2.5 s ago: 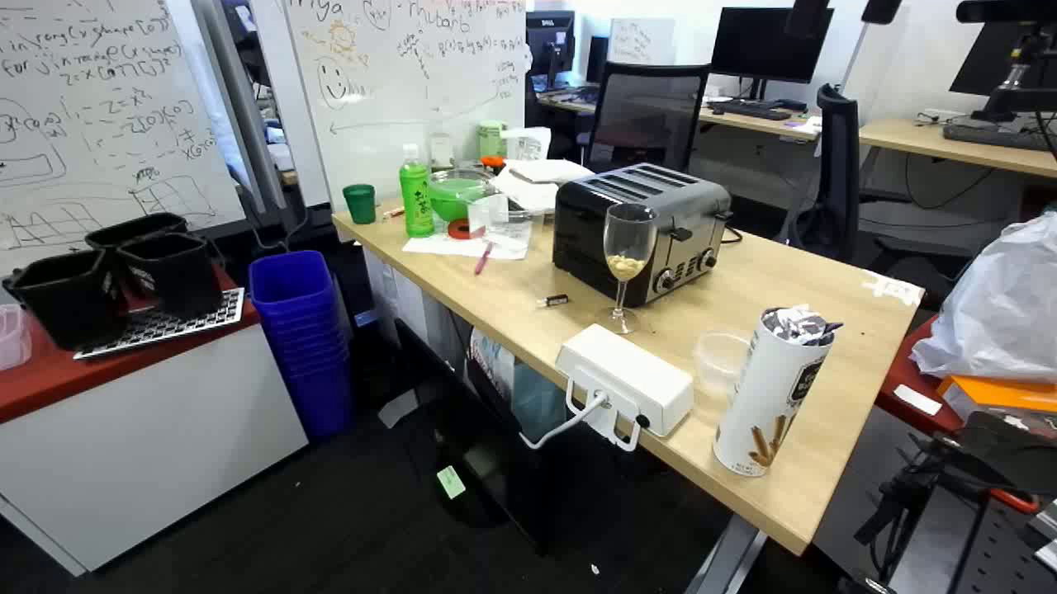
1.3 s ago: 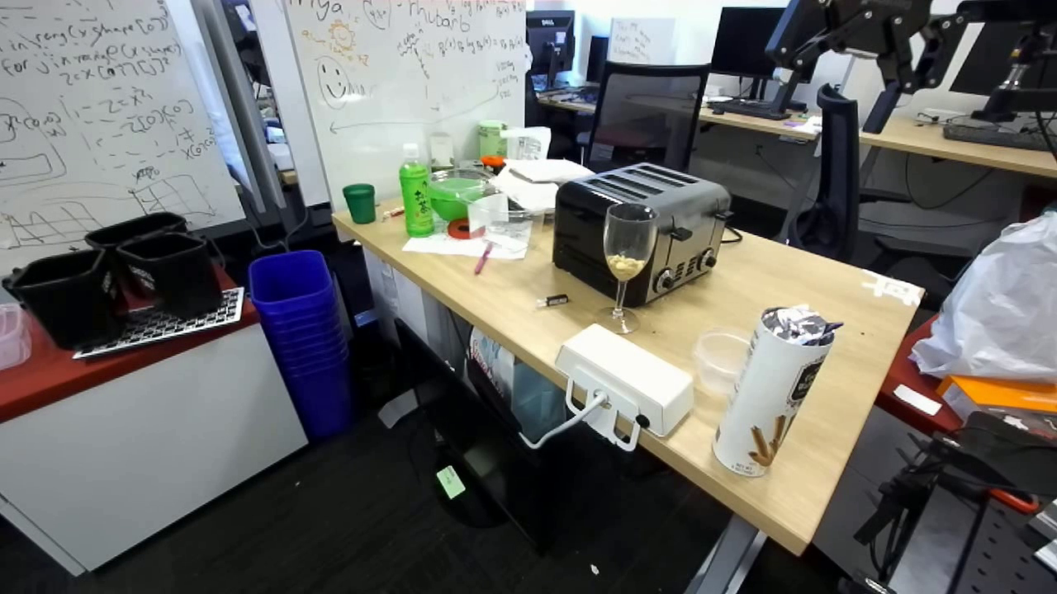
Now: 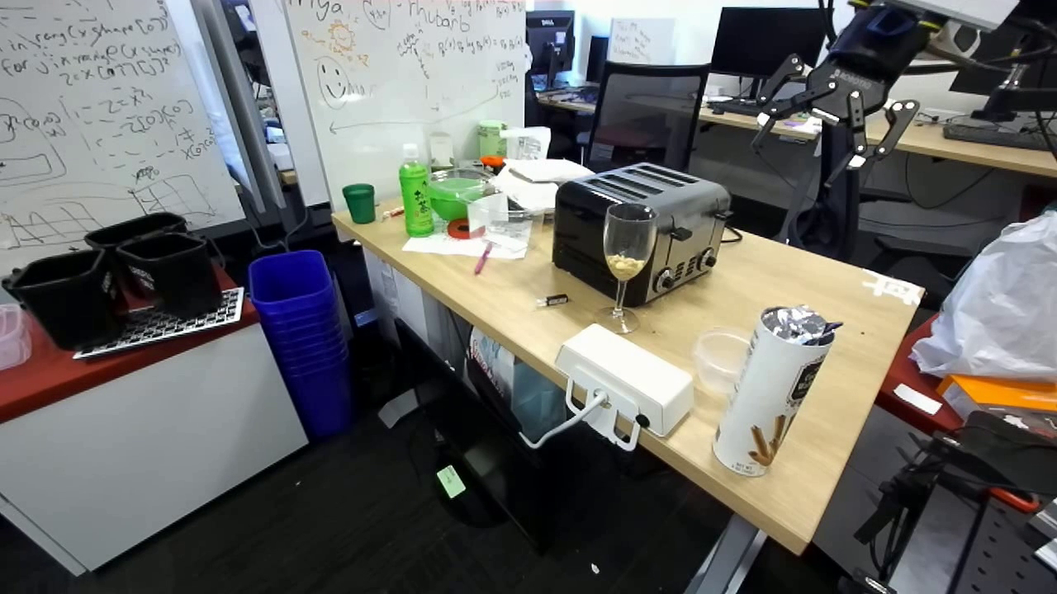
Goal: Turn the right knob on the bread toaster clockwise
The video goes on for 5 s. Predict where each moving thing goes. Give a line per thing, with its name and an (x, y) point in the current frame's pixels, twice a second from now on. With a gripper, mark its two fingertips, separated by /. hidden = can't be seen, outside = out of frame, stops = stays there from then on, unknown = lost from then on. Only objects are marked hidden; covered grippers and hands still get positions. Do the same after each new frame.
gripper: (825, 182)/(759, 149) (814, 178)/(753, 141) (778, 196)/(740, 156) (753, 207)/(732, 170) (740, 210)/(720, 170) (736, 217)/(720, 177) (736, 220)/(720, 179) (727, 218)/(718, 181) (726, 223)/(732, 192) (727, 249)/(736, 220) (726, 257)/(739, 232)

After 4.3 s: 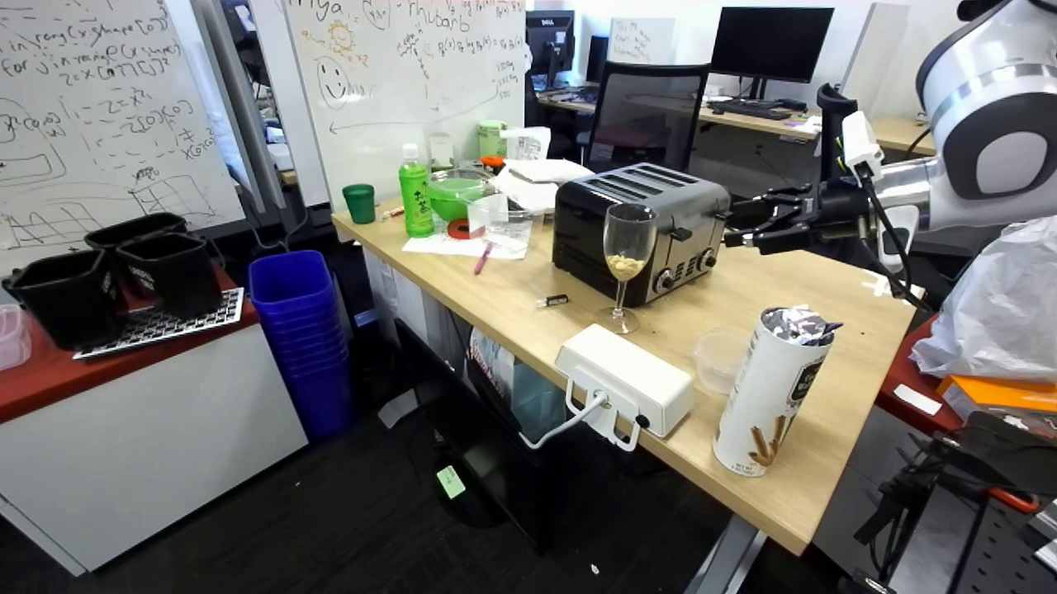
gripper: (728, 242)/(735, 212) (727, 256)/(739, 230) (726, 257)/(739, 231) (739, 262)/(756, 239) (737, 267)/(759, 248) (722, 258)/(744, 242) (725, 255)/(746, 245) (721, 262)/(743, 251) (715, 264)/(736, 251) stops

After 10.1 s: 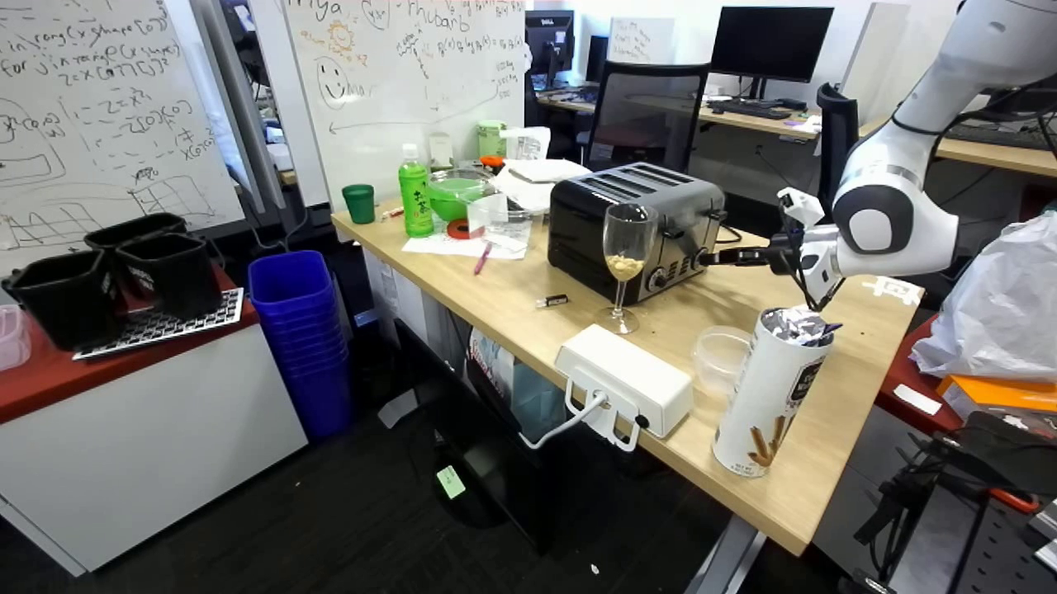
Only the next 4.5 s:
gripper: (704, 260)/(709, 260) (705, 260)/(710, 261) (706, 258)/(710, 262) (706, 258)/(710, 262) (705, 253)/(710, 261) (706, 247)/(723, 261) (712, 262)/(734, 270) (725, 267)/(748, 269) (735, 285)/(758, 281) (743, 287)/(766, 280)

